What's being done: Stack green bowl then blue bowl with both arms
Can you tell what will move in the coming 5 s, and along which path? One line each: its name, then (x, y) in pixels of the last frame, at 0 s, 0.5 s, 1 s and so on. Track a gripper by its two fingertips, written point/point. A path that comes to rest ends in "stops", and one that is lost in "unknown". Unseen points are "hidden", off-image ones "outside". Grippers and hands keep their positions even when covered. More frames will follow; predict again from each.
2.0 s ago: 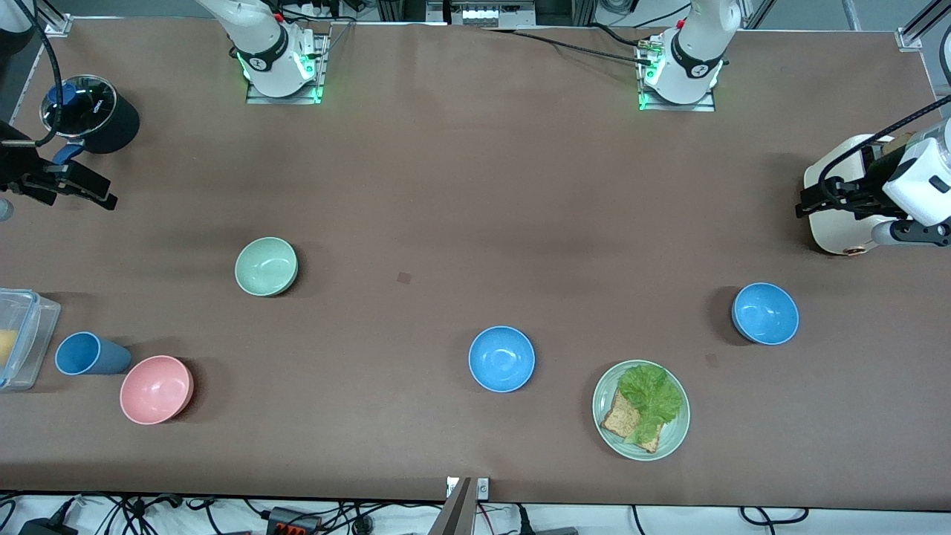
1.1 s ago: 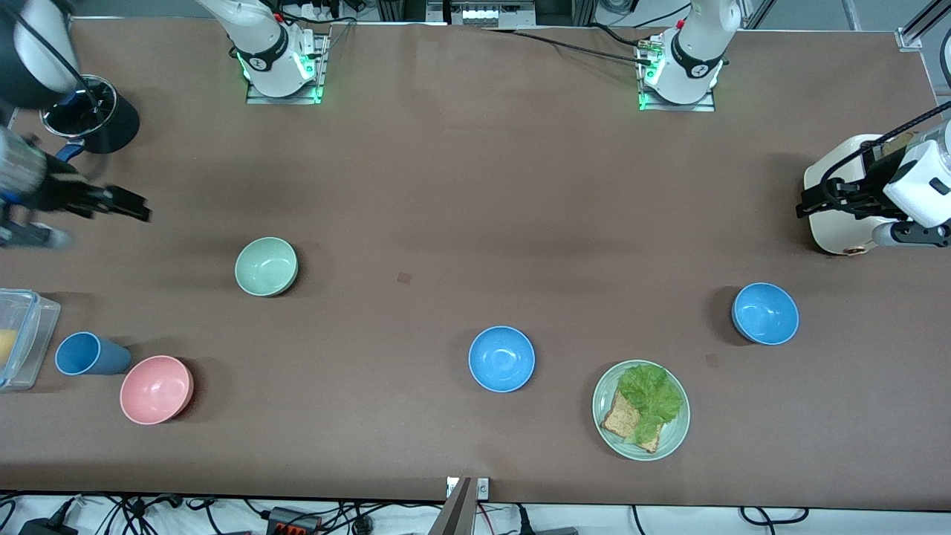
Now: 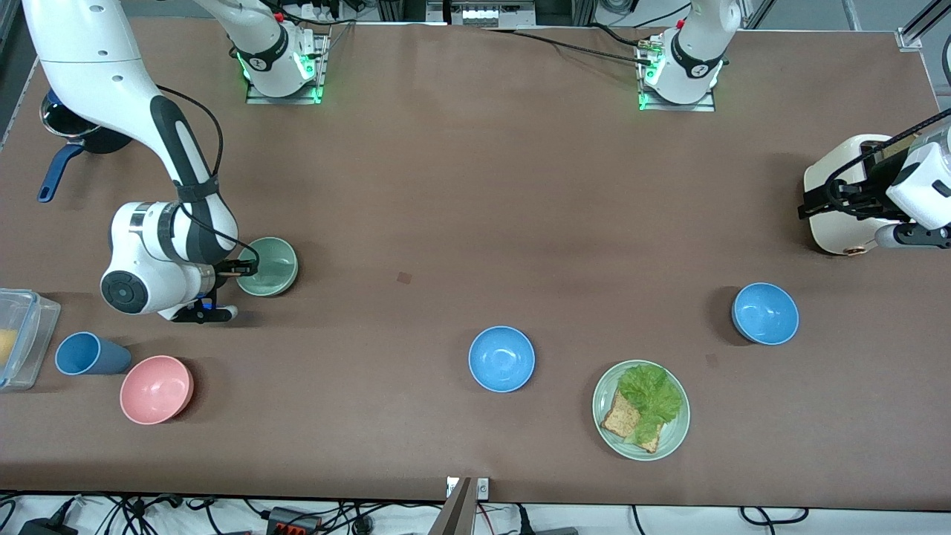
green bowl: (266, 266) (280, 265) (371, 255) (451, 240) (480, 238) stops
blue bowl: (765, 314) (765, 314) (765, 314) (765, 314) (765, 314) (765, 314) (763, 313) (756, 311) (736, 305) (676, 286) (568, 266)
robot's left gripper: (802, 214)/(855, 215) (803, 215)/(856, 216) (805, 217)/(858, 217) (803, 254)/(852, 253) (797, 330)/(839, 339) (795, 334)/(834, 347) (776, 323)/(809, 334) (776, 320)/(786, 324) (767, 316)/(769, 316) (715, 294)/(717, 295) (588, 259)/(590, 258)
robot's right gripper: (225, 264)/(252, 264) (245, 266)/(249, 266) (334, 267)/(336, 266) (436, 236)/(438, 236) (450, 236)/(460, 237) (374, 244)/(416, 251) (245, 272)/(292, 284) (145, 281)/(194, 295) (32, 257)/(89, 263) (43, 225)/(101, 229) (62, 201)/(116, 205)

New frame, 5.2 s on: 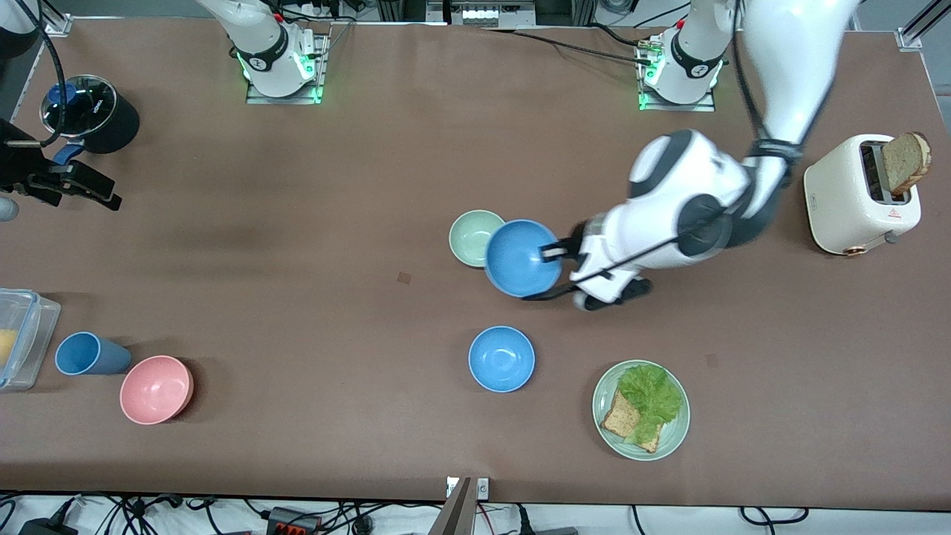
blue bowl: (522, 259) (505, 247) (489, 236) (477, 229) (479, 234) stops
robot's left gripper: (552, 251)/(554, 250) (505, 236)/(507, 235) (511, 232)/(513, 232) (505, 225)/(507, 225) (504, 231)/(516, 229) (531, 248)/(548, 245) (586, 266)/(606, 267) (664, 283)/(687, 292) (712, 292)/(760, 313) (769, 260)/(824, 274) (793, 238)/(852, 250)

